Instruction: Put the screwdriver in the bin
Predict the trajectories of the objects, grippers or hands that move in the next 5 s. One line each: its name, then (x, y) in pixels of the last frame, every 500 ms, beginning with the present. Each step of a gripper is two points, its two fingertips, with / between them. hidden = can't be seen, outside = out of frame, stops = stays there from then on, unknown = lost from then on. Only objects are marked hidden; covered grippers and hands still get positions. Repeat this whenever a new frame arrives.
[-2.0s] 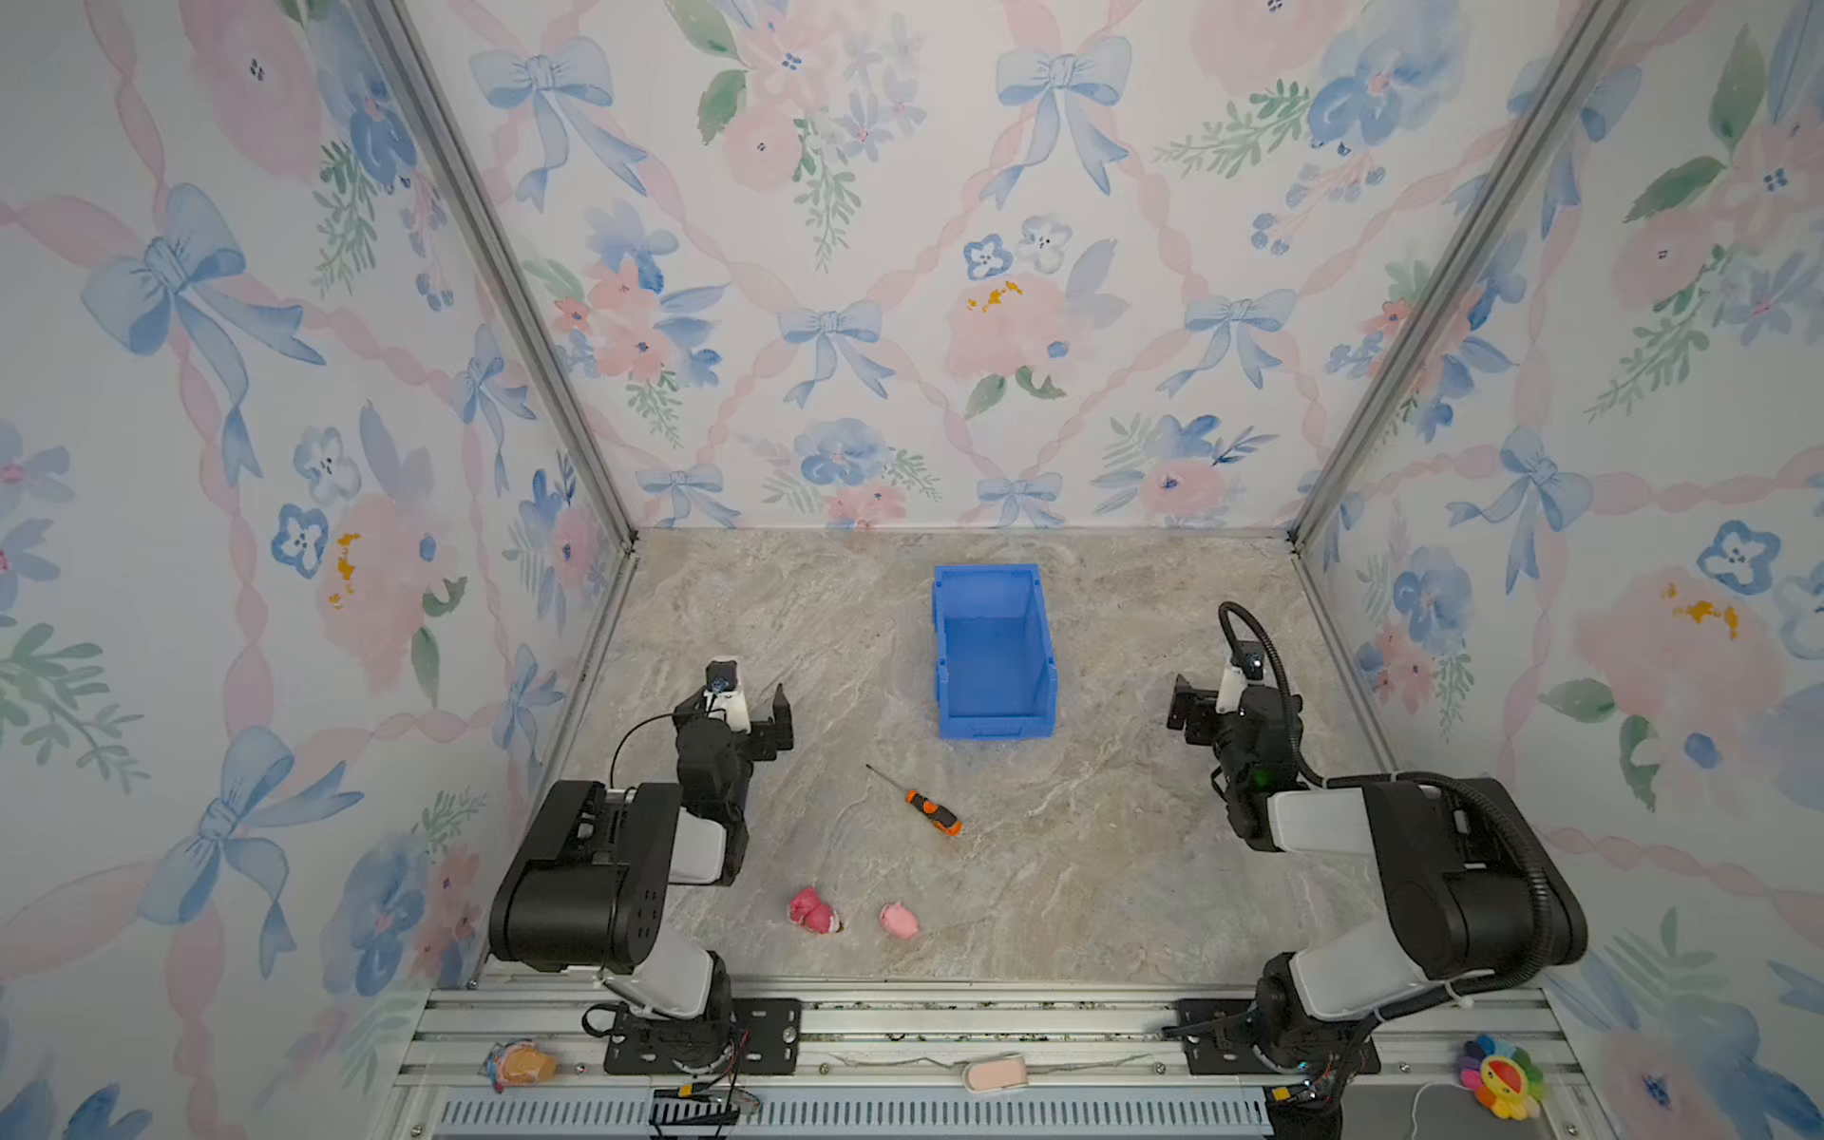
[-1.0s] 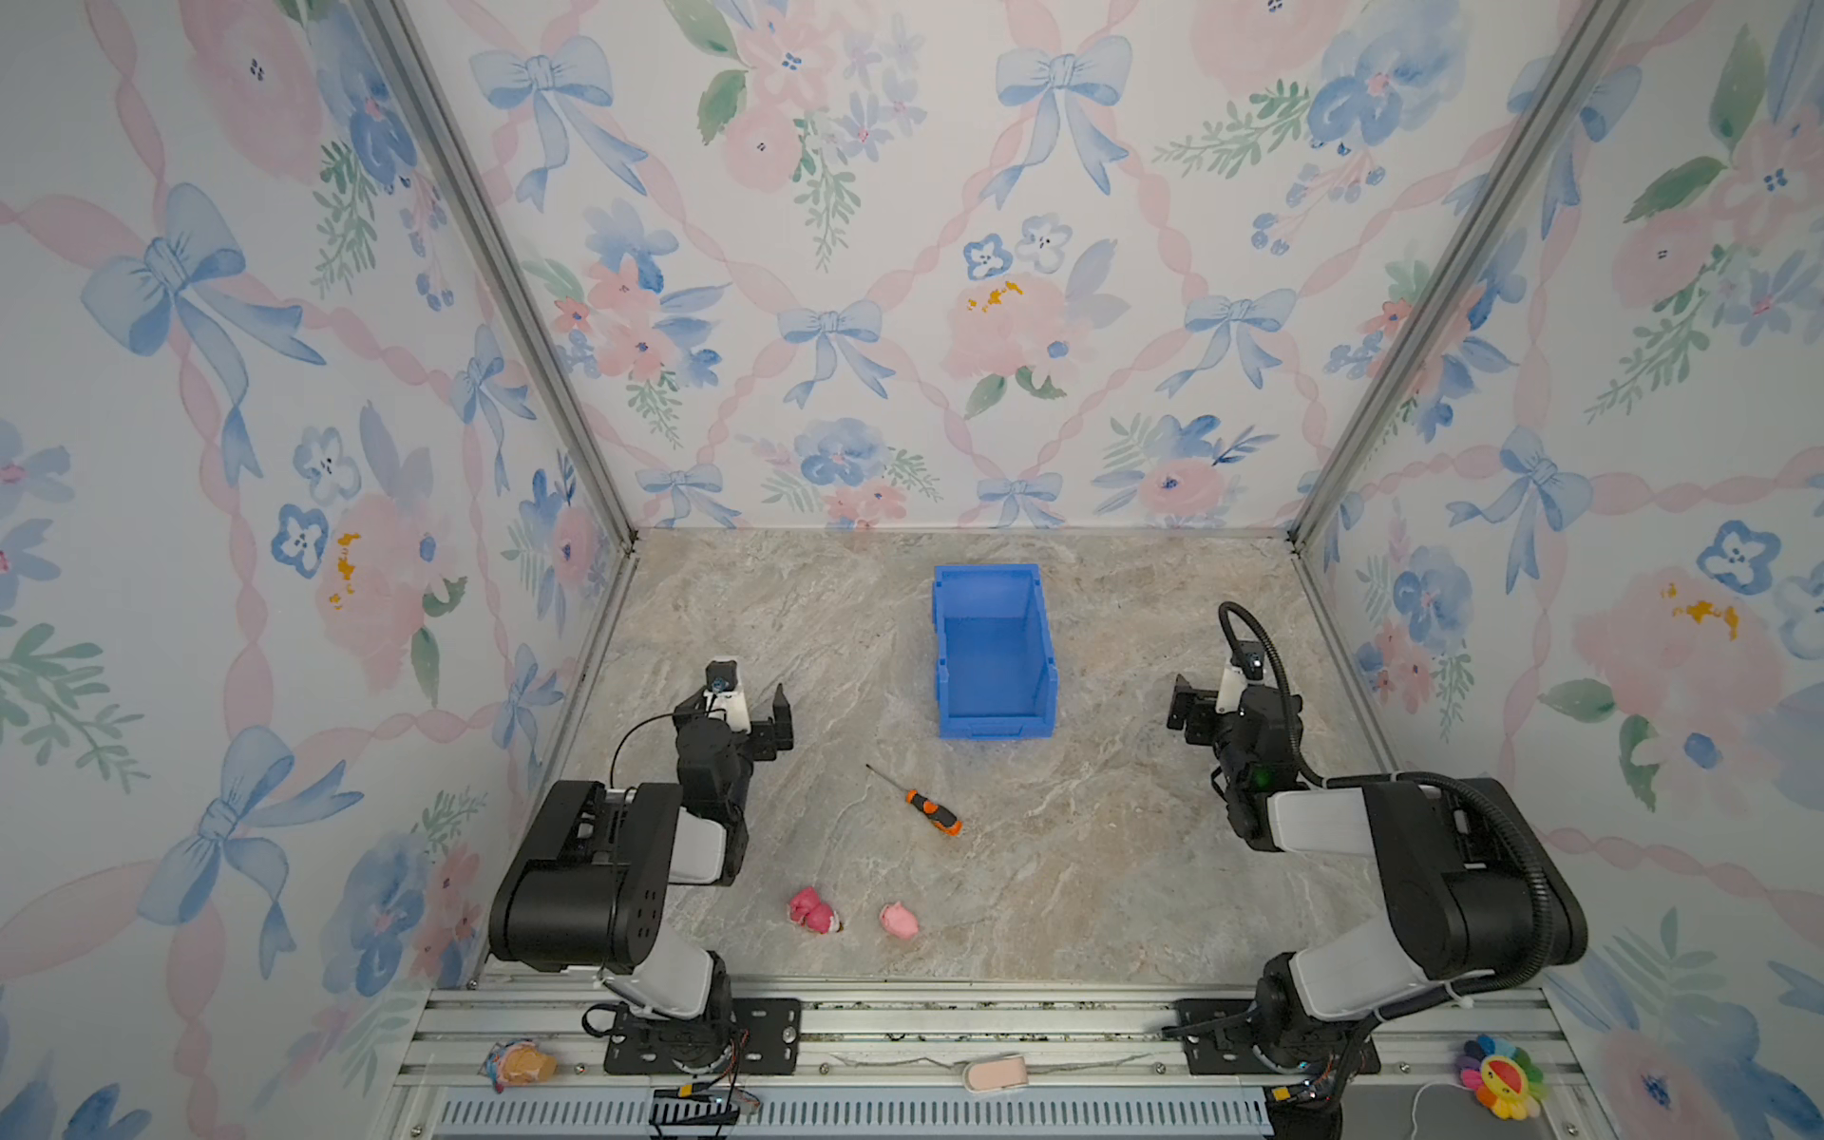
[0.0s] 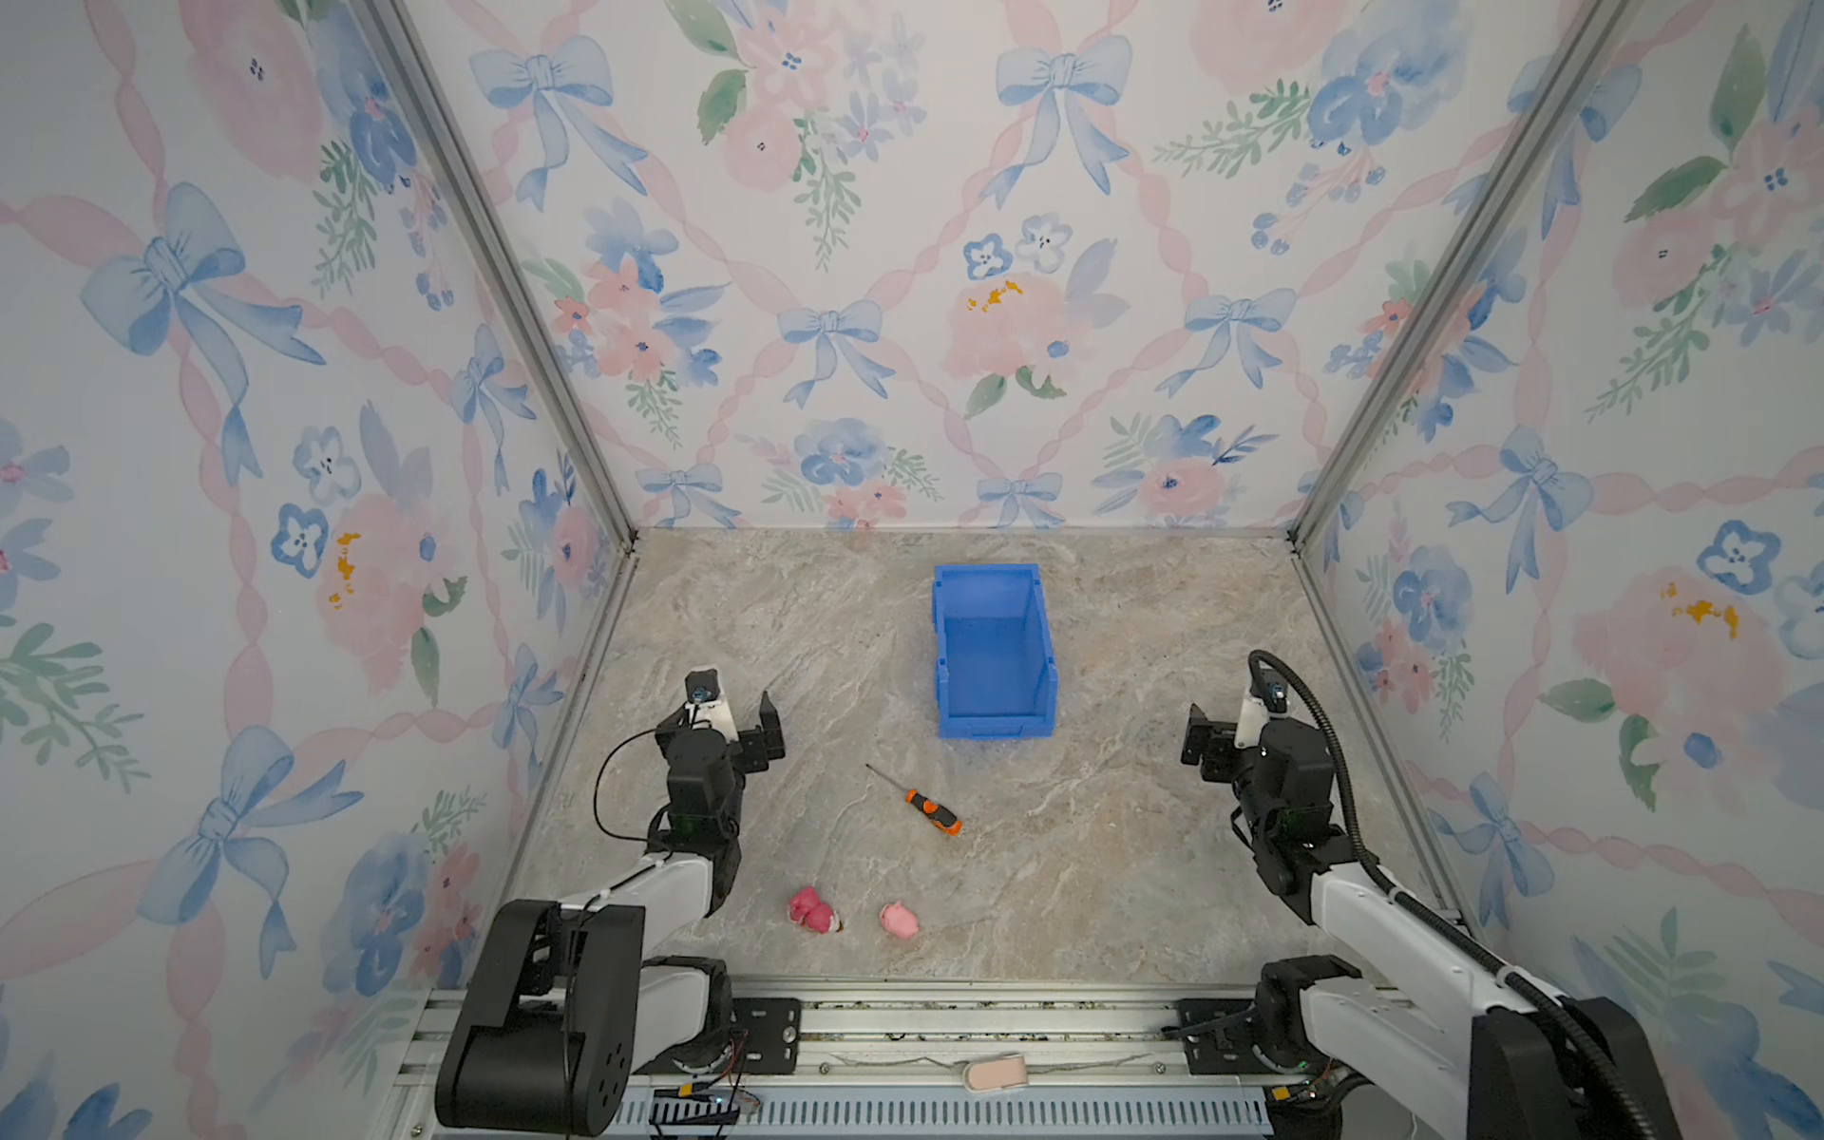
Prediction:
orange and black screwdriver: (921, 804) (921, 804) (921, 804) (921, 804) (919, 802) (920, 795) (925, 786) (947, 750) (1008, 651) hidden hidden
robot's right gripper: (1192, 708)/(1268, 713) (1065, 671)/(1139, 650) (922, 786)/(971, 731) (914, 819)/(949, 772) (925, 834)/(948, 802) (932, 827)/(942, 814) (943, 828)/(953, 814) (952, 777)/(966, 766) (1005, 682)/(1022, 680) (980, 666)/(996, 667) (968, 674)/(984, 674)

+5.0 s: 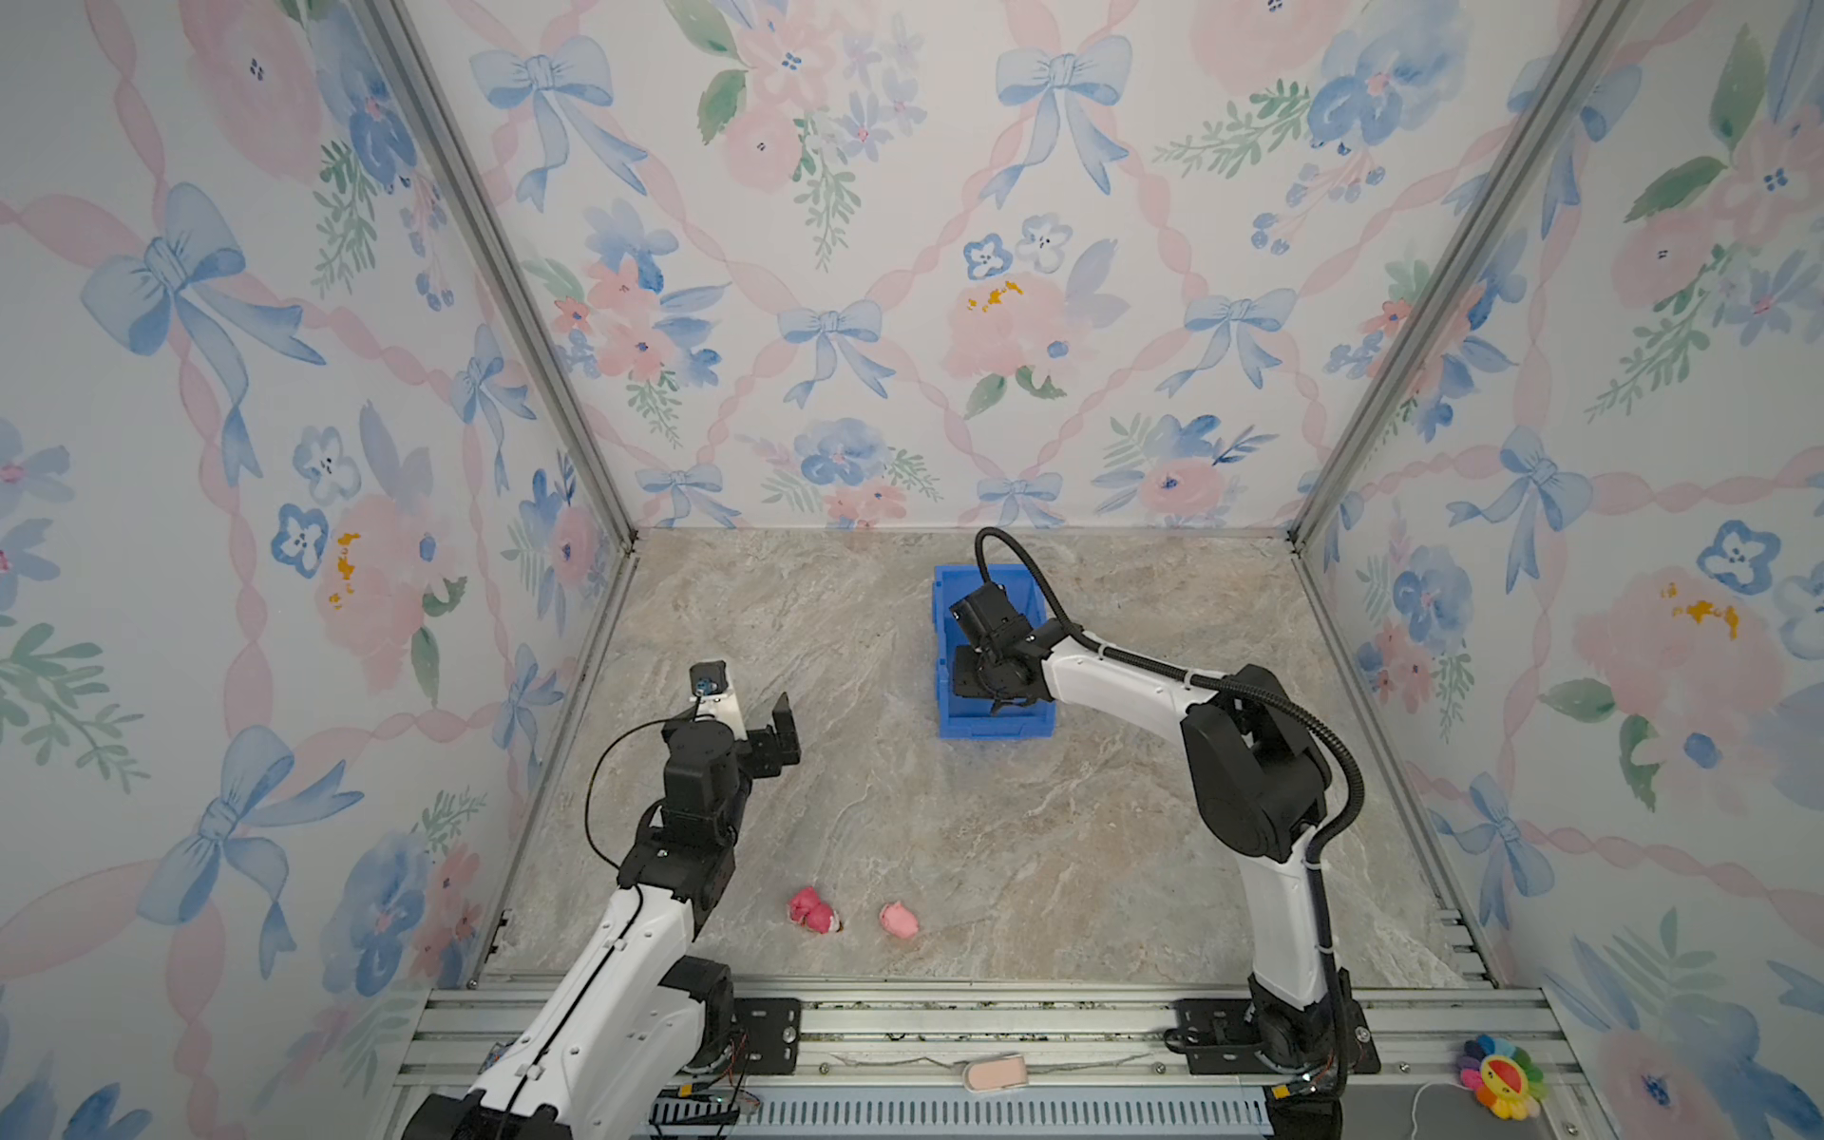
robot's left gripper: (711, 700)/(784, 694) (711, 701)/(784, 695) (710, 701)/(784, 695) (711, 701)/(785, 695) (711, 701)/(785, 696) (711, 701)/(784, 696) (712, 702)/(785, 697) (739, 701)/(809, 702) (752, 703)/(820, 708) (735, 715)/(806, 715) (717, 737)/(789, 731)
robot's right gripper: (968, 674)/(984, 674) (966, 679)/(982, 680) (969, 688)/(985, 689) (969, 688)/(984, 689) (964, 687)/(987, 688) (961, 683)/(991, 683) (950, 672)/(992, 668) (947, 676)/(1004, 664) (988, 694)/(1056, 676) (1124, 681)/(1197, 679) (1172, 725)/(1246, 729)

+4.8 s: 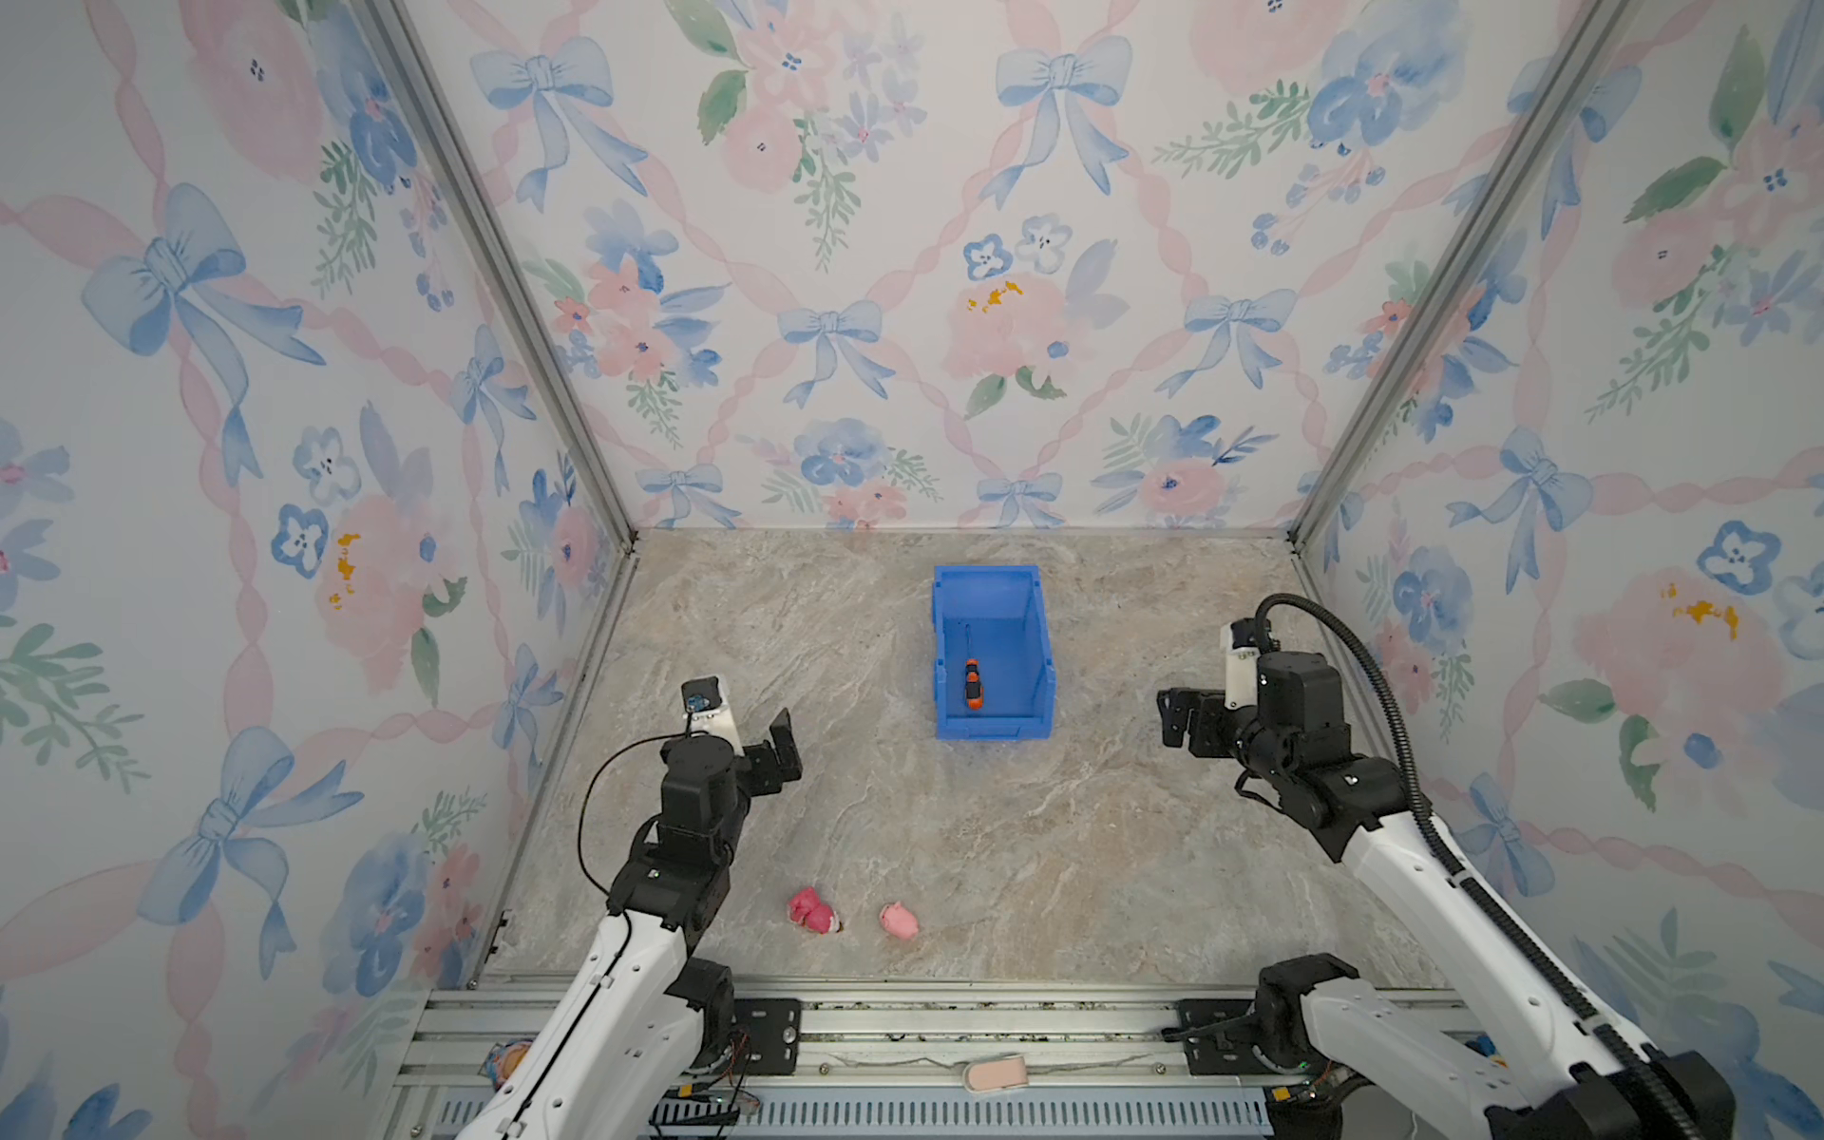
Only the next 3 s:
robot's left gripper: (714, 719)/(786, 710) (714, 742)/(787, 743) (716, 745)/(788, 749) (709, 730)/(781, 734) (721, 687)/(789, 691) (707, 686)/(776, 687) unknown
robot's right gripper: (1161, 696)/(1234, 698) (1185, 736)/(1262, 738) (1197, 761)/(1274, 764) (1192, 738)/(1267, 740) (1189, 688)/(1260, 694) (1177, 683)/(1245, 687) unknown

